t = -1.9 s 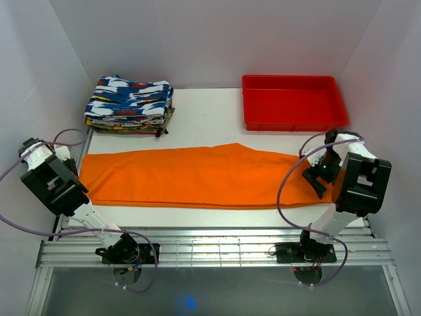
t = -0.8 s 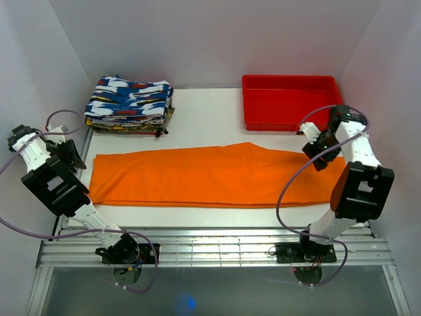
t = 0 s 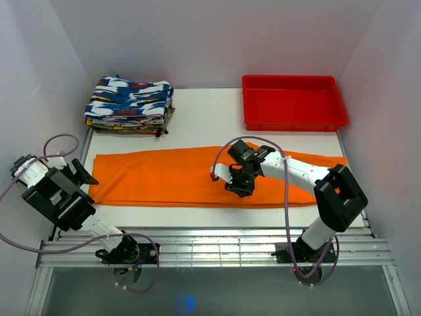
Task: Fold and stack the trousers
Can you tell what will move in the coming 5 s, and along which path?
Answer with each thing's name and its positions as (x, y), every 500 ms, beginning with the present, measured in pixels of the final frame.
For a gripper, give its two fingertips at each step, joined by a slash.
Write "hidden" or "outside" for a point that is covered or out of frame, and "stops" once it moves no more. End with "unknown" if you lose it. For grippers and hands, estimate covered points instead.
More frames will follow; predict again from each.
robot's left gripper: (85, 194)/(98, 182) (92, 199)/(103, 186) (92, 200)/(103, 185) (94, 201)/(104, 186) (94, 201)/(104, 186) (94, 201)/(104, 186) (94, 201)/(104, 186) (93, 199)/(101, 190) (85, 187)/(85, 187) (74, 194)/(87, 188) (86, 197)/(97, 192)
robot's right gripper: (240, 196)/(241, 191) (236, 198)/(236, 193) (234, 201)/(234, 197) (230, 204)/(230, 201) (229, 205)/(229, 202) (230, 202)/(230, 202) (235, 204)/(235, 204) (235, 206)/(235, 206) (234, 211)/(234, 204) (242, 206)/(244, 190) (264, 207)/(267, 198)

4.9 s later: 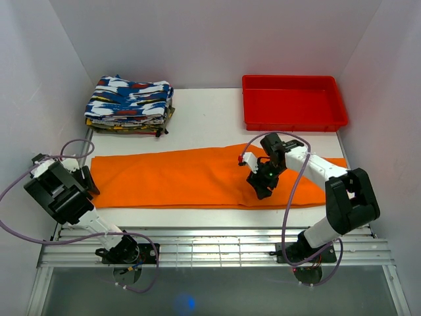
orange trousers: (220, 180) (220, 180) (218, 178) (215, 175) (226, 175) (238, 176) (243, 176) (247, 177) (249, 177) stops
robot's left gripper: (86, 198)/(99, 192) (86, 197)/(97, 193) (87, 191)/(95, 188) (89, 176)/(89, 176) (121, 153)/(121, 153) (183, 163)/(183, 163) (207, 166)/(207, 166) (221, 175)/(221, 175) (224, 171)/(224, 171) (231, 166)/(231, 166) (237, 176)/(237, 176)
robot's right gripper: (258, 198)/(262, 189) (265, 207)/(268, 198) (267, 203)/(272, 193) (287, 188)/(295, 180) (308, 190)/(319, 183) (321, 187)/(336, 181) (323, 192)/(338, 187) (324, 193)/(339, 188) (319, 201)/(332, 198) (315, 206)/(328, 202) (315, 205)/(327, 202)

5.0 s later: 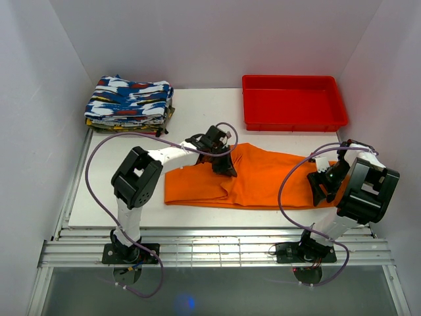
orange trousers: (252, 178) (252, 178) (252, 178) (252, 178) (252, 178) (252, 178) (252, 178) (253, 178) (253, 177) (252, 176) (225, 172)
robot's left gripper: (236, 176)/(236, 176) (231, 176)/(243, 175) (160, 147)/(172, 143) (150, 163)/(162, 159) (149, 167)/(162, 163) (149, 167)/(161, 163) (147, 168)/(160, 163) (158, 179)/(167, 174) (168, 177)/(172, 174) (175, 176)/(175, 176) (144, 164)/(144, 164)
robot's right gripper: (315, 205)/(327, 202) (313, 205)/(325, 201) (289, 176)/(298, 171) (243, 166)/(252, 165) (234, 164)/(242, 164) (234, 165)/(235, 165) (239, 164)/(239, 164) (241, 172)/(242, 172) (237, 171)/(246, 169) (261, 168)/(273, 166) (289, 172)/(303, 169)

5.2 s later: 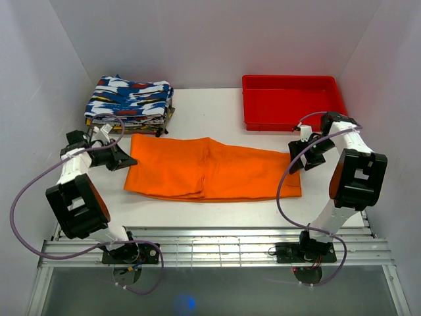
orange trousers: (209, 170) (196, 166) (206, 165) (218, 166) (225, 168) (227, 169) stops
robot's left gripper: (137, 161)/(137, 161) (130, 143)/(130, 143) (156, 135)/(156, 135) (213, 141)/(213, 141) (244, 158)/(244, 158) (253, 161)/(253, 161) (251, 155)/(251, 155) (259, 157)/(259, 157) (260, 159)/(269, 158) (219, 136)/(234, 133) (177, 155)/(188, 151)
robot's right gripper: (290, 173)/(305, 170) (287, 172)/(299, 173) (272, 175)/(274, 176) (269, 176)/(269, 176) (268, 176)/(268, 176) (266, 177)/(266, 177) (265, 178)/(265, 178) (265, 178)/(265, 178) (265, 178)/(268, 179) (284, 162)/(289, 165) (264, 165)/(270, 168)

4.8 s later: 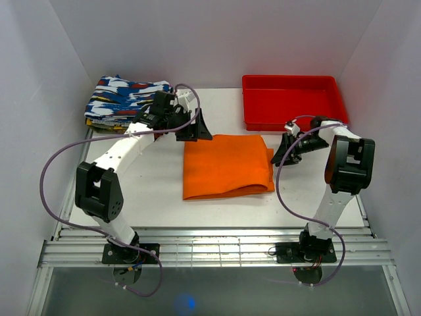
orange trousers: (228, 166) (228, 166) (233, 165) (234, 165) (234, 165) (234, 166) (234, 167) (237, 162) stops
robot's left gripper: (198, 140)/(212, 138) (177, 156)/(187, 153) (181, 157)/(187, 155) (208, 173)/(209, 172) (208, 176)/(209, 175) (200, 186)/(200, 186) (200, 147)/(204, 147) (205, 144)/(209, 142) (178, 104)/(194, 109) (166, 171)/(182, 169) (173, 182)/(187, 175)
robot's right gripper: (271, 162)/(275, 165) (262, 163)/(267, 166) (268, 161)/(268, 161) (267, 167)/(274, 169) (244, 183)/(247, 182) (251, 193)/(255, 195) (257, 154)/(262, 153) (255, 153)/(260, 154) (279, 122)/(297, 111) (286, 175)/(306, 173) (273, 182)/(289, 187)

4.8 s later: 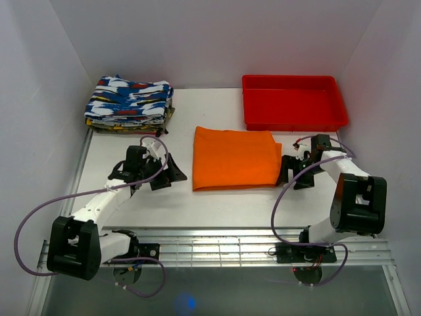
orange trousers: (237, 159) (237, 159) (237, 159) (237, 159) (237, 159) (237, 159) (237, 159) (236, 159) (233, 156) (226, 152) (219, 148)
robot's left gripper: (171, 184)/(186, 178) (175, 183)/(188, 175) (176, 185)/(189, 177) (178, 188)/(190, 179) (179, 190)/(191, 181) (179, 191)/(191, 182) (178, 192)/(191, 182) (186, 189)/(199, 181) (192, 182)/(199, 177) (188, 175)/(188, 175) (181, 160)/(181, 160)
robot's right gripper: (277, 184)/(293, 188) (268, 178)/(282, 184) (271, 180)/(285, 185) (268, 174)/(280, 181) (270, 178)/(282, 183) (268, 173)/(279, 183) (269, 172)/(279, 182) (270, 177)/(275, 180) (266, 177)/(269, 179) (258, 175)/(261, 176) (248, 160)/(251, 160)

